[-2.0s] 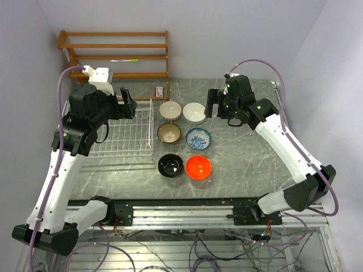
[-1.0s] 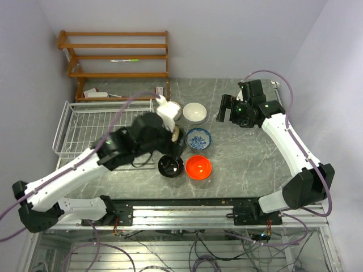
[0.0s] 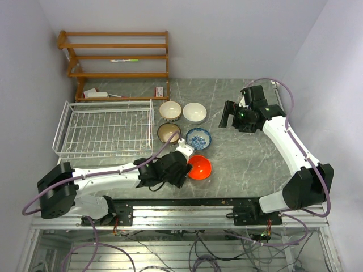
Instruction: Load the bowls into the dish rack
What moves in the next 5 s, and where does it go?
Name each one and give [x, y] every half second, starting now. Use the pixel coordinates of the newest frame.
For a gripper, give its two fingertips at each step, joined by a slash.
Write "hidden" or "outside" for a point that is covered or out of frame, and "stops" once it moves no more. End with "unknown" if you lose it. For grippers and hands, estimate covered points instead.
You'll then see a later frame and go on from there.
tan bowl with black interior: hidden hidden hidden hidden hidden [158, 122] [135, 115] [130, 117] [132, 122] [130, 124] [126, 126]
robot's left gripper: [176, 171]/[186, 178] [177, 173]/[183, 178] [178, 174]/[180, 175] [180, 173]/[180, 173] [192, 161]/[192, 161] [176, 136]/[176, 136] [139, 106]/[139, 106] [133, 110]/[133, 110] [131, 114]/[131, 114] [128, 117]/[128, 117] [120, 121]/[120, 121]

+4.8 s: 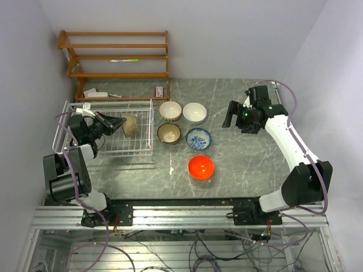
tan bowl with black interior: [128, 125] [122, 128] [120, 130] [121, 131] [121, 132] [121, 132] [110, 138] [93, 141] [80, 143] [76, 144] [75, 144]
robot's left gripper: [124, 120]/[124, 120] [111, 123]/[112, 121] [104, 130]/[106, 127] [96, 128]/[101, 120] [115, 113]/[127, 108] [130, 120]/[143, 118] [121, 128]/[136, 125] [104, 138]/[120, 133] [87, 140]/[103, 134] [104, 116]/[122, 110] [169, 112]/[186, 119]

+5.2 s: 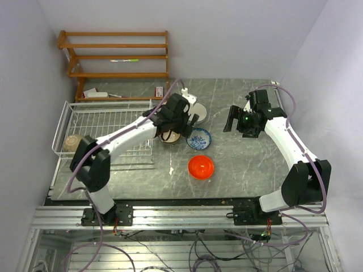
dark patterned bowl with beige interior: [169, 134] [169, 134] hidden hidden [168, 114] [136, 104] [139, 120] [138, 124] [130, 124] [128, 123] [134, 116]
robot's left gripper: [176, 123]/[191, 131] [170, 135]/[182, 143] [172, 140]/[178, 144] [176, 140]/[176, 140] [185, 115]/[185, 115] [140, 101]/[140, 101] [141, 114]/[141, 114] [140, 118]/[140, 118] [130, 119]/[130, 119] [128, 116]/[128, 116] [136, 107]/[136, 107]

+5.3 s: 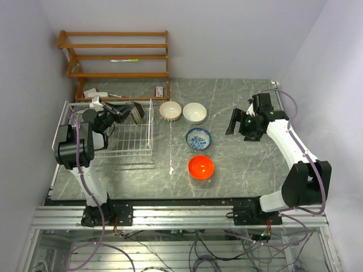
dark patterned bowl with beige interior: [137, 113] [133, 114] [129, 115] [127, 116] [125, 117] [125, 118] [125, 118] [123, 119] [114, 120] [95, 122] [84, 124]
robot's left gripper: [135, 106]/[135, 106] [130, 110]/[130, 109] [121, 115]/[122, 112] [117, 115]/[119, 112] [112, 123]/[116, 118] [102, 115]/[111, 106] [124, 111]/[141, 108] [124, 114]/[141, 112] [113, 116]/[131, 114] [90, 118]/[108, 114] [78, 120]/[96, 115]

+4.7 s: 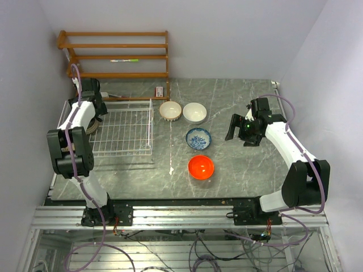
cream bowl with dark stripes: [170, 111] [170, 111] [170, 111] [170, 111] [170, 111] hidden hidden hidden [171, 96] [138, 103] [133, 113]
robot's left gripper: [80, 120]/[98, 114] [74, 121]/[91, 114] [75, 113]/[93, 105] [140, 95]/[158, 97] [173, 109]/[184, 117] [172, 117]/[181, 124] [172, 118]/[179, 123] [175, 118]/[175, 118] [186, 100]/[186, 100] [136, 86]/[137, 86] [136, 106]/[137, 106]

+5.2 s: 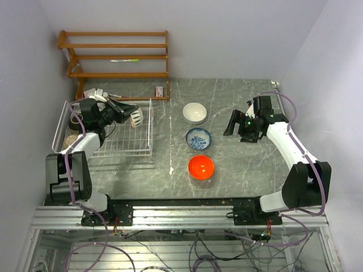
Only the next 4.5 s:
cream bowl with dark stripes: [135, 117] [137, 123] [133, 123] [124, 123] [126, 123] [136, 117] [135, 118] [133, 121] [136, 114] [139, 113]
robot's left gripper: [137, 107]/[137, 107] [139, 114]/[139, 114] [137, 116]/[137, 116] [126, 121]/[126, 119] [127, 116]/[128, 115] [137, 108]/[137, 107] [134, 114]/[134, 113] [132, 113]/[132, 112] [136, 97]/[136, 96] [138, 105]/[138, 104]
robot's right gripper: [224, 134]/[240, 140] [224, 134]/[240, 140] [224, 135]/[240, 141] [223, 136]/[239, 142] [223, 138]/[239, 144] [223, 138]/[239, 144] [223, 138]/[239, 144] [223, 141]/[238, 147] stops

